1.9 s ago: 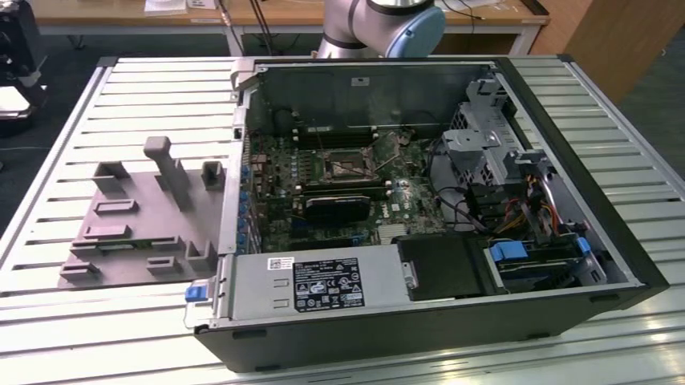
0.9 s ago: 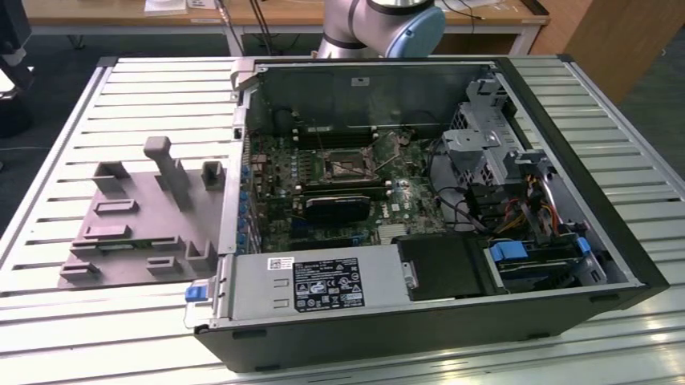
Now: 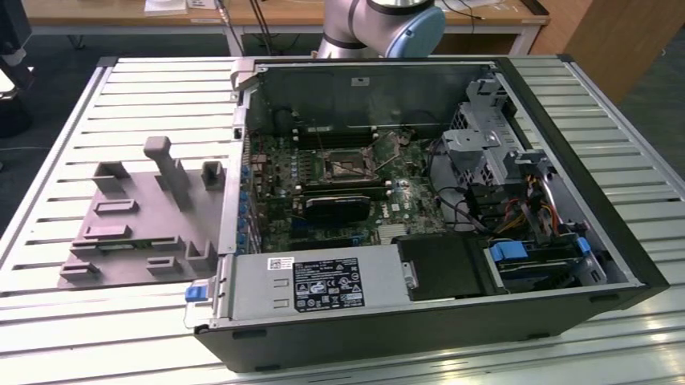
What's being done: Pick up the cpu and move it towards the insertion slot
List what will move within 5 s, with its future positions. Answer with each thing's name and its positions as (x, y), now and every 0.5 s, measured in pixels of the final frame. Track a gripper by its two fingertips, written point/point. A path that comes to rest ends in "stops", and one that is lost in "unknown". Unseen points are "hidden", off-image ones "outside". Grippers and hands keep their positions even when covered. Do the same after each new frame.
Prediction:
silver CPU chip: (0, 83) (0, 83) (2, 83) (8, 82) (15, 82) (32, 82) (49, 82) (66, 81) (84, 80) (102, 79) (120, 78)
gripper: (30, 89)/outside (31, 89)/outside (36, 89)/outside (44, 89)/outside (53, 89)/(4, 91) (64, 89)/(15, 90) (82, 88)/(33, 90) (102, 88)/(54, 89) (122, 88)/(74, 89) (140, 88)/(92, 89) (159, 87)/(112, 88)

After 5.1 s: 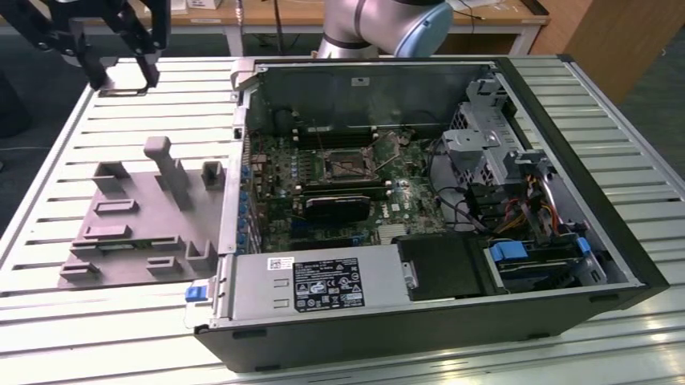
silver CPU chip: (124, 78) (147, 78) (170, 78) (193, 78) (215, 78) (236, 77) (257, 77) (278, 76) (296, 76) (307, 77) (315, 79)
gripper: (164, 87)/(117, 88) (184, 87)/(137, 88) (206, 87)/(160, 88) (228, 87)/(183, 87) (249, 87)/(205, 87) (271, 87)/(227, 87) (291, 87)/(248, 87) (312, 87)/(269, 86) (331, 87)/(290, 86) (346, 87)/(305, 86) (351, 88)/(310, 88)

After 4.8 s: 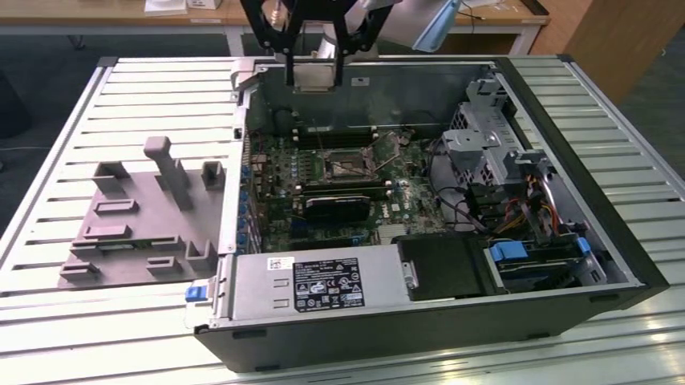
silver CPU chip: (314, 77) (318, 81) (325, 84) (334, 87) (344, 89) (350, 90) (356, 92) (362, 93) (368, 95) stops
gripper: (348, 88)/(308, 87) (354, 89)/(314, 90) (357, 95)/(317, 96) (368, 97)/(329, 98) (377, 99)/(338, 99) (384, 101)/(347, 102) (391, 102)/(354, 103) (398, 103)/(362, 104) (400, 104)/(364, 104) (398, 102)/(363, 103) (396, 98)/(362, 99)

